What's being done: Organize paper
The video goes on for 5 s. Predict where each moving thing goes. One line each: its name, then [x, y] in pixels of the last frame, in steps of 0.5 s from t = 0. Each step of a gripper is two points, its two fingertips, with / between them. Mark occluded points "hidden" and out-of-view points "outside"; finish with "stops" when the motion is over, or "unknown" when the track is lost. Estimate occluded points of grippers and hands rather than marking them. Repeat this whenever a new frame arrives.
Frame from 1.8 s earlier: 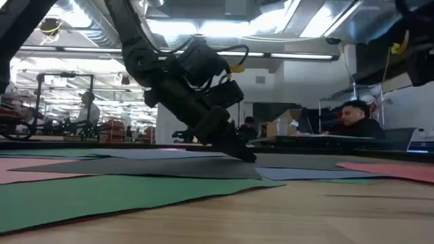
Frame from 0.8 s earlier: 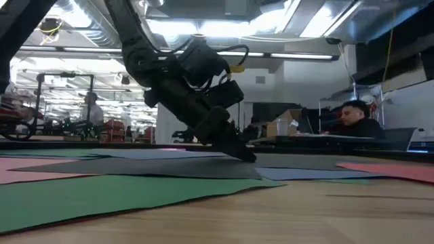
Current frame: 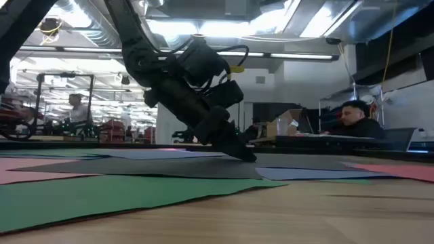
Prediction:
red paper sheet: [408, 171] [420, 168] [392, 178] [377, 182] [391, 183] [402, 178] stops
left gripper: [254, 162]/[256, 159] [254, 162]/[256, 159] [254, 162]/[256, 159] [254, 162]/[256, 159] [254, 162]/[256, 159] [254, 162]/[256, 159] [248, 153]/[250, 149] [241, 149]/[244, 145] [241, 150]/[244, 146] stops

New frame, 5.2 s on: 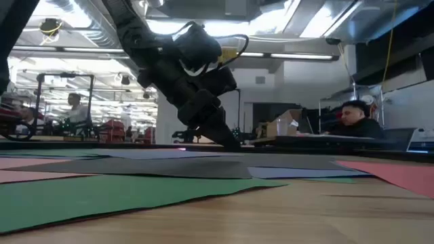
red paper sheet: [401, 176] [404, 171] stops
left gripper: [238, 152]/[241, 149] [238, 152]/[241, 149] [238, 152]/[241, 149] [238, 152]/[241, 149] [238, 152]/[241, 149] [236, 153]/[239, 150] [235, 154]/[238, 151] [235, 154]/[237, 151] [235, 154]/[237, 151] [241, 140]/[244, 137] [252, 120]/[254, 117]

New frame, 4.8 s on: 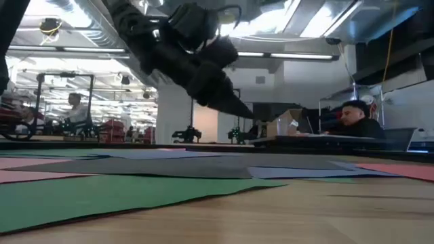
dark gray paper sheet: [152, 167] [152, 167] [152, 167] [146, 167] [131, 167] [124, 167] [124, 167] [107, 167] [88, 166] [80, 166] [78, 167]
blue paper sheet: [306, 171] [306, 171] [306, 171] [307, 171] [307, 172] [305, 172] [305, 172] [293, 173] [269, 175] [256, 177] [254, 178]
dark gray paper sheet: [275, 161] [275, 161] [275, 161] [273, 162] [270, 162] [268, 163] [268, 163] [260, 163] [246, 164] [239, 165] [237, 165]
dark gray paper sheet: [319, 159] [319, 159] [319, 159] [320, 159] [322, 159] [322, 159] [322, 159] [328, 159] [343, 159] [350, 159] [350, 159]
green paper sheet: [102, 196] [102, 196] [102, 196] [101, 196] [99, 196] [98, 197] [98, 197] [95, 197] [90, 197] stops
pink paper sheet: [34, 170] [34, 170] [34, 170] [32, 170] [28, 170] [26, 170] [26, 170] [21, 171] [14, 171] [10, 172] [8, 173]
left gripper: [252, 119]/[254, 116] [253, 122]/[255, 120] [245, 143]/[248, 140] [233, 162]/[237, 159] [231, 153]/[235, 150] [245, 131]/[249, 129] [246, 144]/[249, 141] [232, 160]/[235, 158] [217, 161]/[221, 158] [230, 146]/[234, 142] [234, 142]/[237, 139]
right gripper: outside [331, 148]/[336, 149] [334, 154]/[339, 155] [341, 161]/[345, 161] [339, 152]/[343, 153] [332, 148]/[337, 149] [337, 156]/[342, 157] [347, 160]/[352, 161] [370, 163]/[375, 164] [361, 153]/[366, 154] [342, 156]/[347, 157]

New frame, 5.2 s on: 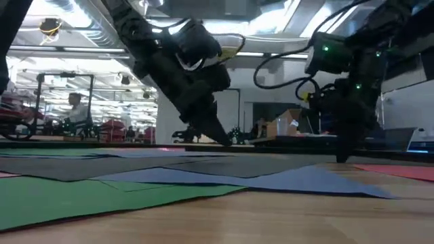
dark gray paper sheet: [350, 159] [367, 160] [380, 161] [380, 161] [380, 161] [375, 161] [371, 161] [369, 160] [367, 160] [363, 160] [363, 160]
left gripper: [228, 146]/[231, 143] [220, 153]/[223, 151] [217, 157]/[221, 154] [220, 154]/[224, 151] stops
right gripper: [338, 162]/[343, 163] [362, 164]/[366, 165] [377, 152]/[382, 153] [351, 148]/[355, 150] [347, 158]/[351, 161] [342, 158]/[346, 160] [337, 157]/[341, 160] [336, 157]/[340, 160] [334, 157]/[339, 159] [332, 156]/[336, 159] [329, 149]/[333, 152]

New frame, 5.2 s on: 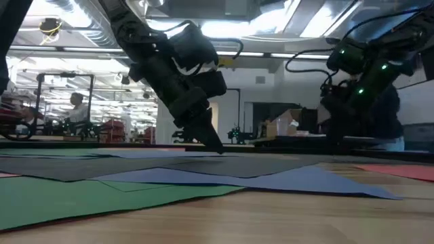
dark gray paper sheet: [78, 167] [78, 167] [78, 167] [78, 167] [78, 167] [78, 167] [78, 167] [78, 167] [85, 167] [109, 166] [120, 164]
blue paper sheet: [254, 178] [254, 178] [254, 178] [254, 178] [254, 178] [254, 178] [254, 178] [254, 178] [266, 178] [282, 173] [290, 165]
dark gray paper sheet: [237, 165] [237, 165] [237, 165] [237, 165] [237, 165] [237, 165] [237, 165] [237, 165] [245, 165] [255, 163] [256, 159]
green paper sheet: [87, 197] [87, 197] [87, 197] [87, 197] [87, 197] [87, 197] [87, 197] [87, 197] [94, 200] [119, 202] [122, 194]
pink paper sheet: [8, 173] [8, 173] [8, 173] [8, 173] [8, 173] [8, 173] [8, 173] [8, 173] [13, 174] [28, 173] [35, 173]
left gripper: [220, 154]/[224, 151] [218, 156]/[222, 154] [216, 159]/[220, 156] [216, 159]/[220, 156] [216, 159]/[220, 156] [214, 155]/[218, 152] [186, 148]/[191, 146] [156, 153]/[161, 151] [164, 158]/[170, 155] [177, 161]/[182, 159] [181, 161]/[186, 159]
right gripper: [328, 146]/[332, 148] [342, 152]/[346, 155] [355, 159]/[359, 161] [356, 159]/[361, 162] [330, 154]/[334, 157] [297, 135]/[301, 138] [297, 105]/[300, 109] [274, 121]/[282, 126] [271, 130]/[287, 138] [286, 149]/[309, 159] [280, 155]/[304, 166]

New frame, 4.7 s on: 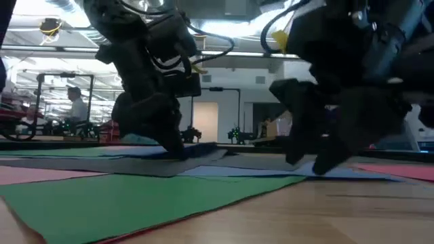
dark gray paper sheet: [119, 165] [120, 164] [119, 162] [117, 161] [116, 163] [119, 163] [126, 160] [135, 153] [134, 153] [127, 160] [121, 165]
blue paper sheet: [285, 170] [294, 162] [293, 153] [284, 157] [281, 166] [283, 167] [286, 164] [287, 161] [285, 161] [284, 165] [283, 168]
dark gray paper sheet: [256, 162] [256, 157] [254, 152] [249, 152] [248, 158] [247, 158] [244, 154] [240, 147] [240, 148] [244, 155] [248, 161]
green paper sheet: [130, 201] [117, 189] [112, 180] [131, 190] [145, 200] [151, 195] [159, 187] [176, 181] [192, 185] [200, 194] [207, 201]
pink paper sheet: [35, 173] [35, 173] [35, 173] [37, 174] [38, 174] [39, 174] [40, 173] [50, 168] [56, 167] [54, 173] [53, 178]
right gripper: [291, 163]/[317, 174] [273, 151]/[295, 161] [269, 145]/[287, 155] [281, 148]/[301, 156] [289, 147]/[312, 153] [286, 150]/[309, 157] [280, 157]/[299, 167] [276, 158]/[293, 170] [277, 156]/[294, 169] [281, 157]/[297, 170] [281, 157]/[295, 170]

